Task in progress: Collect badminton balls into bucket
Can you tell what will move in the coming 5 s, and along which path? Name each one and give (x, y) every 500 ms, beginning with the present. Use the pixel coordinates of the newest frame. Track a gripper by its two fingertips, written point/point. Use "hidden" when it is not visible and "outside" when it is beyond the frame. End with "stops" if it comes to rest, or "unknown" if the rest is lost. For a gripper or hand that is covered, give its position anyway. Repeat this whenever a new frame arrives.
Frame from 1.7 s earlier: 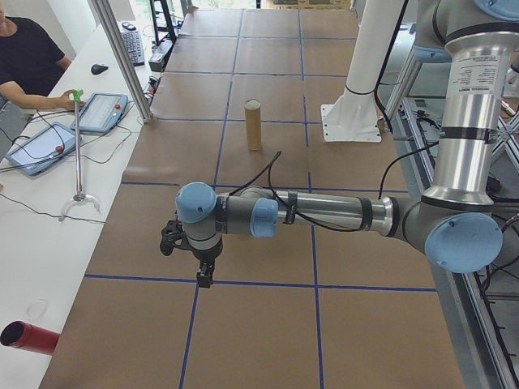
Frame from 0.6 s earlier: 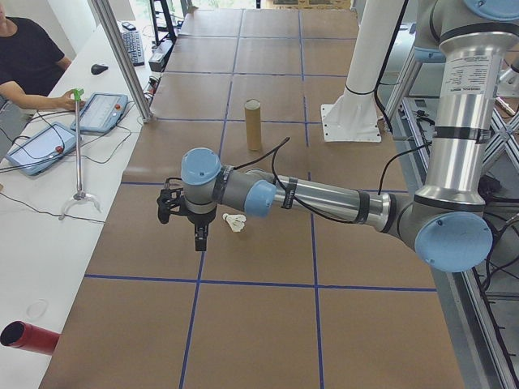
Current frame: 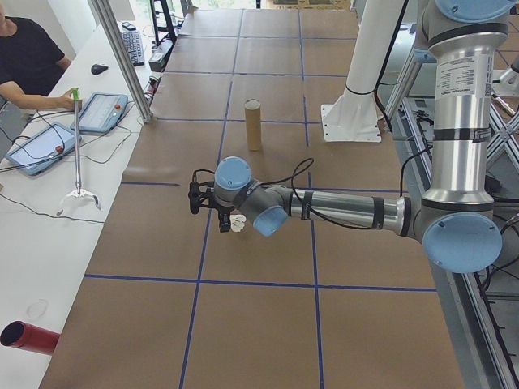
white shuttlecock: (234, 222) (234, 222) (234, 222) (234, 222) (234, 222) (234, 222) (234, 222) (238, 210) (245, 183) (252, 148) (253, 121)
black robot gripper: (225, 232)/(225, 226) (230, 232)/(231, 225) (236, 233)/(236, 225) (237, 232)/(238, 224) (237, 231)/(238, 223) (237, 230)/(238, 222) (236, 227)/(237, 222) (239, 213)/(240, 210) (247, 185)/(248, 182) (256, 150)/(257, 146) (256, 121)/(257, 117)

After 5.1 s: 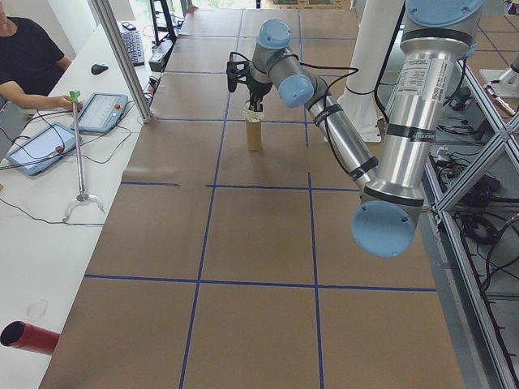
white shuttlecock: (253, 113) (255, 94) (253, 88) (251, 85) (250, 88) (251, 95) (252, 102) stops
black robot gripper: (256, 112)/(257, 109) (254, 93)/(259, 89) (253, 88)/(256, 84) (252, 85)/(253, 81) (252, 86)/(253, 83) (252, 90)/(255, 86) (253, 94)/(256, 90) (236, 100)/(243, 93) (216, 105)/(229, 96) (202, 126)/(218, 115) (198, 174)/(214, 161)

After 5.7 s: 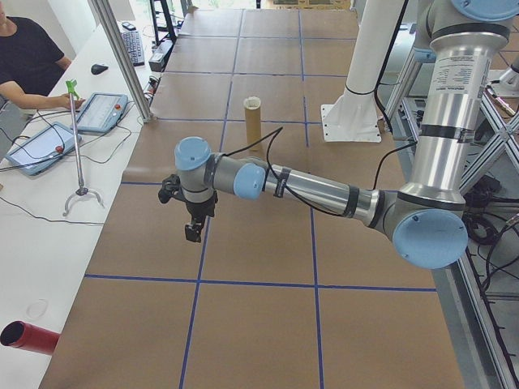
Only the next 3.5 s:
black robot gripper: (192, 241)/(208, 226) (207, 285)/(214, 273) (212, 292)/(216, 281) stops

